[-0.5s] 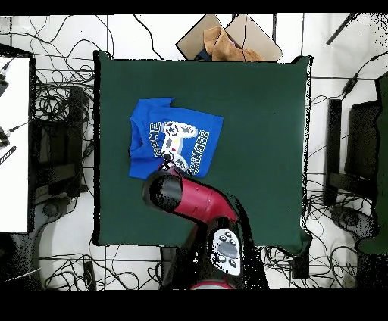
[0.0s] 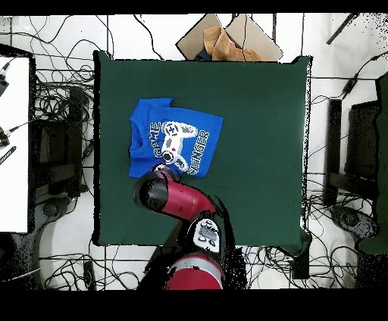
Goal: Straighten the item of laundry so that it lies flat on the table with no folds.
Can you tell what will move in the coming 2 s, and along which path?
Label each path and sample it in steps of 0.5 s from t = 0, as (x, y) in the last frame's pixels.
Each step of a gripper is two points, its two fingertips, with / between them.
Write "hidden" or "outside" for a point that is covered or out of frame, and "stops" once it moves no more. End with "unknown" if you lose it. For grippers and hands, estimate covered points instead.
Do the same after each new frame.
gripper: (169, 170)/(176, 178) (167, 173)/(174, 181) (155, 171)/(161, 179) (145, 169)/(152, 177) (143, 166)/(150, 174)

